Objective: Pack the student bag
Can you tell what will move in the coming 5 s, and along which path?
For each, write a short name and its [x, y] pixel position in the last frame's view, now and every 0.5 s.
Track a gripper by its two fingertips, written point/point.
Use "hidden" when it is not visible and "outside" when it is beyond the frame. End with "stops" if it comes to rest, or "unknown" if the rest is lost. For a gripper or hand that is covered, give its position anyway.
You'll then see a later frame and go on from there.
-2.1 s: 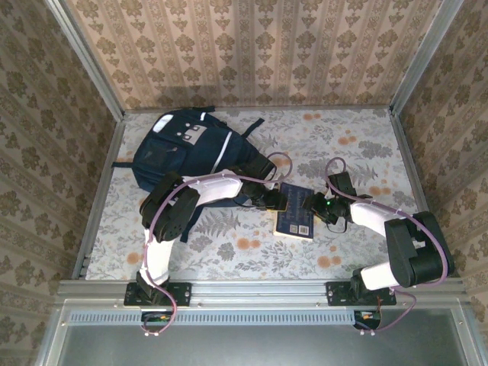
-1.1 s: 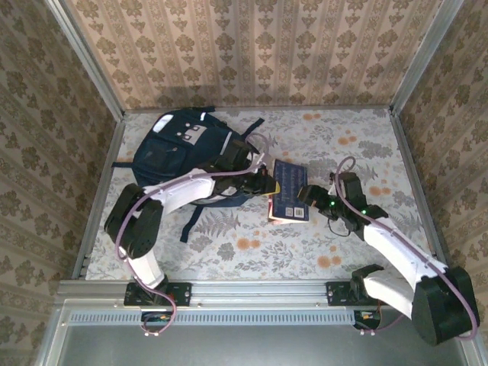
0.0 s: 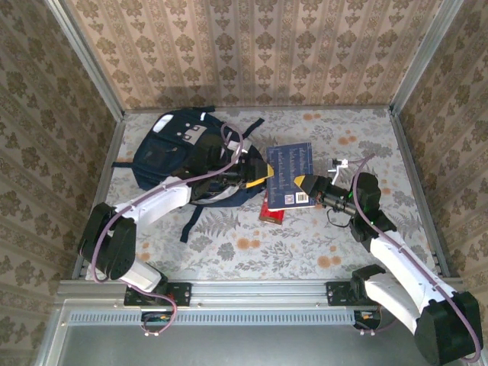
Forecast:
dark blue book: [291, 176] [288, 174] [288, 174] [287, 175] [287, 161] [292, 159] [303, 167] [303, 181] [297, 184] stops
robot's left gripper: [264, 179]/[273, 174] [268, 176]/[273, 168] [275, 165]/[275, 162] [276, 163]/[276, 162] [271, 154]/[271, 154] [272, 151]/[272, 151] [259, 163]/[262, 157] [228, 156]/[239, 154] [210, 156]/[222, 154] [223, 160]/[231, 158] [227, 161]/[227, 161]
robot's right gripper: [295, 179]/[296, 181] [294, 178]/[294, 179] [292, 178]/[292, 179] [293, 176]/[296, 182] [296, 174]/[298, 182] [294, 172]/[294, 172] [309, 183]/[309, 184] [307, 193]/[308, 194] [302, 196]/[303, 196] stops

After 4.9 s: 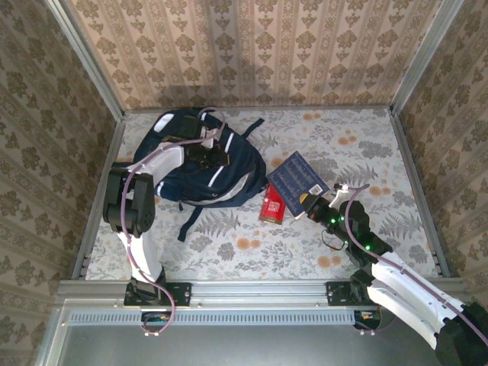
navy blue backpack: [197, 159] [199, 162] [200, 163] [201, 164] [204, 164] [203, 163] [201, 163] [197, 167] [188, 169] stops
dark blue book: [298, 185] [285, 183] [260, 175] [219, 166] hidden hidden hidden hidden hidden hidden hidden
flat red box: [274, 203] [274, 203] [274, 203] [277, 203] [281, 204] [281, 204] [281, 204] [281, 204] [281, 204] [282, 207] [283, 211]
robot's left gripper: [228, 163]/[228, 163] [213, 142]/[213, 142] [206, 138]/[206, 138] [210, 137]/[210, 137] [209, 134]/[209, 134] [201, 130]/[201, 130] [197, 132]/[197, 132] [192, 141]/[192, 141] [193, 159]/[200, 157] [218, 170]/[228, 168] [242, 187]/[253, 187]
robot's right gripper: [302, 195]/[303, 196] [294, 193]/[295, 194] [268, 187]/[269, 188] [229, 170]/[230, 171] [195, 163]/[196, 164] [186, 153]/[194, 160] [205, 161]/[215, 166] [248, 167]/[262, 170] [277, 179]/[291, 183] [274, 184]/[283, 187] [280, 199]/[288, 201]

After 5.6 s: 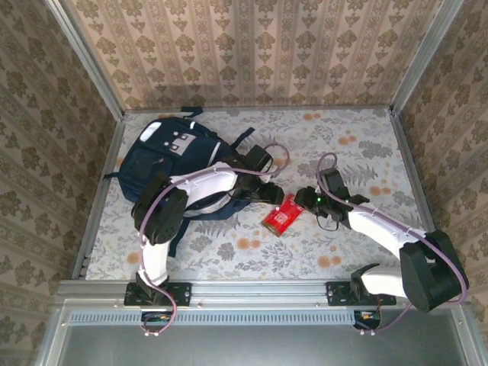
navy blue backpack: [185, 169] [185, 169] [185, 169] [185, 169] [185, 169] [185, 169] [185, 169] [188, 170] [196, 173] [210, 176] [218, 176]
flat red box: [284, 215] [283, 215] [281, 213] [281, 211] [286, 211] [287, 212] [285, 213] [285, 210] [288, 204] [280, 195] [256, 177]
robot's left gripper: [269, 201]/[280, 203] [271, 205]/[282, 207] [274, 206]/[280, 207] [272, 205]/[279, 205] [244, 166]/[255, 166] [199, 160]/[211, 158] [205, 166]/[215, 163] [216, 169]/[221, 168] [217, 162]/[217, 162] [223, 145]/[223, 145] [228, 142]/[228, 142]
robot's right gripper: [297, 198]/[304, 202] [295, 208]/[302, 214] [287, 203]/[292, 209] [289, 203]/[289, 204] [295, 203]/[295, 203] [294, 203]/[294, 204] [292, 205]/[293, 205] [291, 205]/[291, 205] [295, 199]/[296, 200] [294, 186]/[294, 186] [262, 170]/[263, 170]

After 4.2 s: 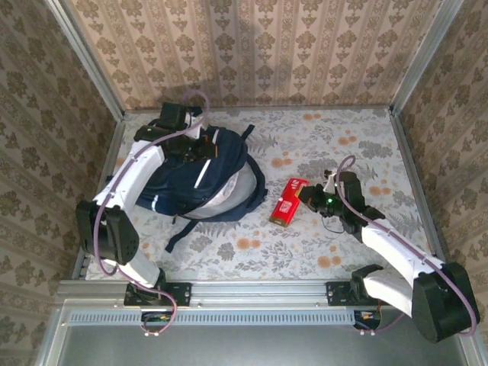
navy blue backpack: [198, 175] [216, 176] [219, 175] [221, 174] [223, 176] [226, 179] stops
flat red box: [289, 202] [275, 192] [246, 169] hidden [248, 185] [259, 191] [259, 192] [259, 192] hidden hidden [257, 194]
robot's left gripper: [216, 154]/[216, 154] [226, 143]/[226, 143] [228, 141]/[228, 141] [228, 138]/[228, 138] [229, 141]/[229, 141] [239, 149]/[239, 149] [242, 151]/[242, 151] [250, 157]/[250, 157] [250, 157]/[250, 157] [249, 157]/[249, 157] [234, 148]/[234, 147]
robot's right gripper: [297, 194]/[297, 194] [285, 183]/[285, 184] [248, 163]/[248, 163] [215, 152]/[221, 159] [255, 168]/[264, 173] [288, 159]/[295, 162] [277, 167]/[285, 171] [267, 167]/[281, 174] [265, 171]/[276, 177] [270, 175]/[270, 175] [270, 176]/[270, 176]

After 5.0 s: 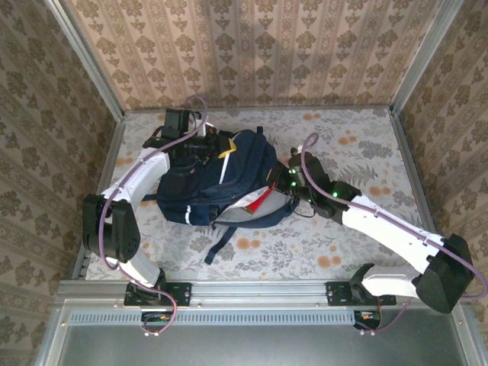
navy blue backpack: [224, 181] [224, 179] [222, 176] [219, 172] [217, 169] [217, 169] [217, 169] [218, 169] [218, 168] stops
flat red box: [257, 194] [256, 194] [255, 188] [255, 182] [255, 177] stops
robot's left gripper: [234, 148]/[234, 148] [228, 145]/[228, 145] [226, 141]/[226, 141] [214, 128]/[214, 128] [220, 130]/[220, 130] [222, 131]/[222, 131] [223, 131]/[223, 131] [218, 129]/[218, 129] [218, 129]/[218, 129] [230, 130]/[230, 130] [231, 127]/[231, 127]
robot's right gripper: [270, 176]/[270, 176] [274, 175]/[275, 175] [273, 171]/[275, 171] [271, 174]/[273, 173] [259, 158]/[266, 159] [253, 169]/[264, 173] [247, 172]/[259, 176] [271, 181]/[276, 183] [265, 178]/[270, 179] [232, 224]/[237, 218] [221, 226]/[227, 220]

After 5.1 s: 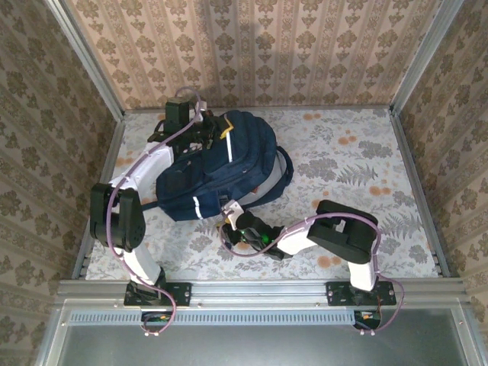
robot's left gripper: [232, 127]/[232, 127] [232, 127]/[232, 127] [234, 130]/[234, 130] [226, 150]/[233, 142] [187, 212]/[194, 198] [189, 217]/[194, 207] [186, 214]/[187, 212] [179, 205]/[186, 195] [185, 209]/[196, 194] [205, 209]/[212, 197] [205, 202]/[208, 198]
robot's right gripper: [219, 224]/[225, 219] [225, 216]/[231, 211] [231, 212]/[231, 211] [239, 215]/[239, 214] [228, 216]/[229, 216] [224, 219]/[225, 218] [234, 220]/[235, 220] [239, 220]/[240, 219] [225, 220]/[226, 220] [221, 221]/[222, 221] [221, 220]/[221, 220]

